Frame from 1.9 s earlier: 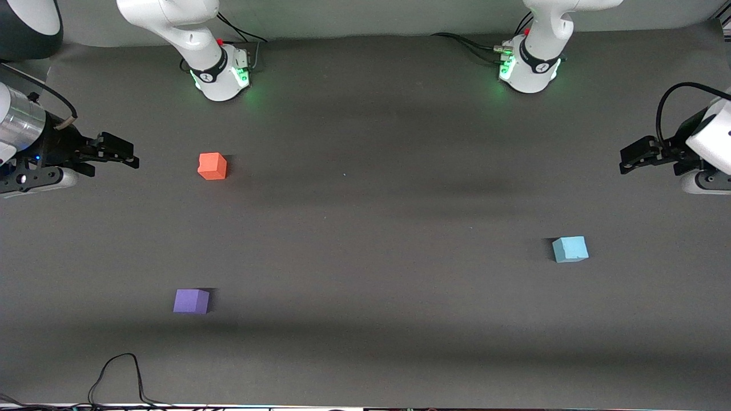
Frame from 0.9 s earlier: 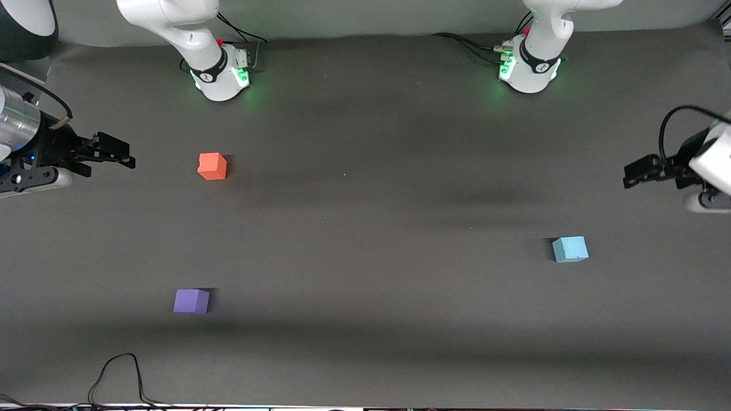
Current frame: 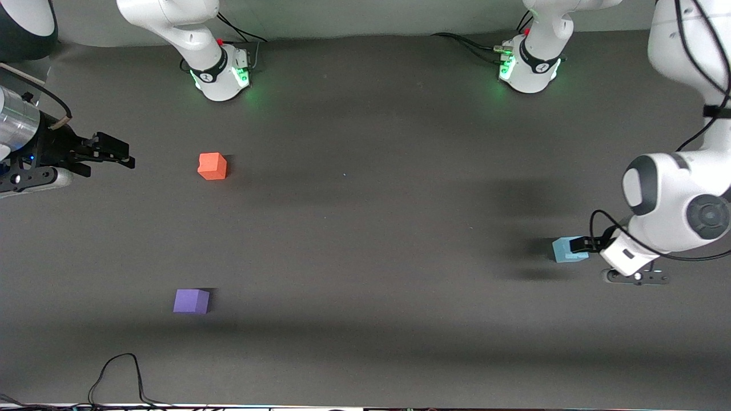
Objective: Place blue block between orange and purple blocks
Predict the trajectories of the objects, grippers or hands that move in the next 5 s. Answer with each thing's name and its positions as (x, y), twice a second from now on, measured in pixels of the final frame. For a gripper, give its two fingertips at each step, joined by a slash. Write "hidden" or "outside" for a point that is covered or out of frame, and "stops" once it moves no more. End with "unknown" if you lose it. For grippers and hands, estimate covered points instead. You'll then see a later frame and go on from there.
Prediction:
light blue block: (570, 249) (570, 249) (570, 249) (575, 251) (561, 245) hidden hidden hidden hidden hidden (347, 198)
robot's left gripper: (574, 250)/(609, 250) (557, 255)/(589, 256) (554, 251)/(581, 252) (559, 254)/(579, 254) (568, 248)/(591, 248) (451, 227)/(474, 224) (355, 204)/(377, 203) (337, 196)/(356, 196) (339, 201)/(357, 200) (336, 210)/(366, 208) (420, 238)/(457, 232)
robot's right gripper: (91, 172)/(132, 164) (91, 172)/(132, 164) (89, 172)/(129, 165) (88, 172)/(128, 165) (88, 172)/(128, 165) (88, 172)/(128, 165) (88, 172)/(128, 165) (88, 172)/(128, 165) (90, 172)/(130, 164) (93, 172)/(134, 164) (110, 171)/(151, 161)

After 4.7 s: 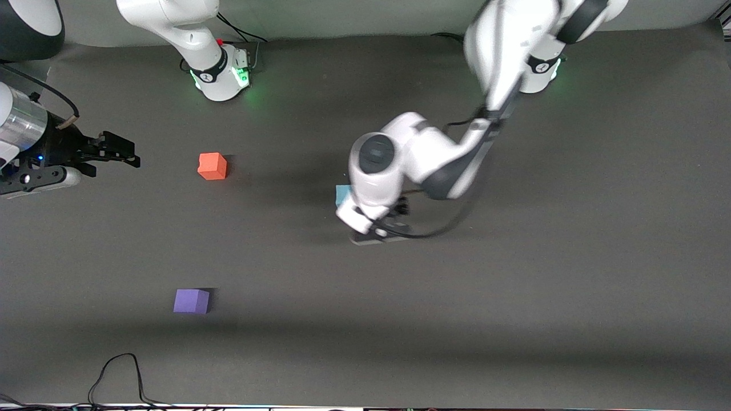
light blue block: (347, 198) (347, 198) (347, 198) (347, 198) (347, 198) (347, 198) (347, 198) hidden (284, 162) (224, 167) (144, 173)
robot's left gripper: (357, 222)/(391, 217) (494, 240)/(533, 235) (608, 206)/(653, 206) (627, 169)/(677, 169) (634, 168)/(684, 169) stops
robot's right gripper: (96, 172)/(137, 163) (154, 160)/(195, 150) (286, 106)/(328, 99) (317, 120)/(356, 113) (325, 171)/(357, 167) (332, 194)/(361, 191) (336, 200)/(359, 198) (332, 207)/(351, 205) (288, 167)/(314, 166) (214, 172)/(243, 171) (105, 183)/(130, 182)

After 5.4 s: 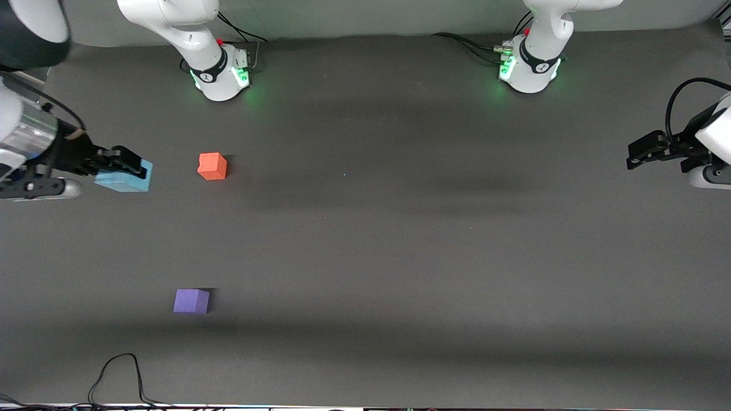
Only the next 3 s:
light blue block: (124, 176) (166, 202) (198, 226) (205, 231) stops
robot's right gripper: (119, 176)/(143, 175) (161, 202)/(182, 201) (191, 226)/(209, 224) (200, 234)/(217, 232) (193, 234)/(218, 232) (149, 202)/(182, 197) (112, 161)/(153, 150)

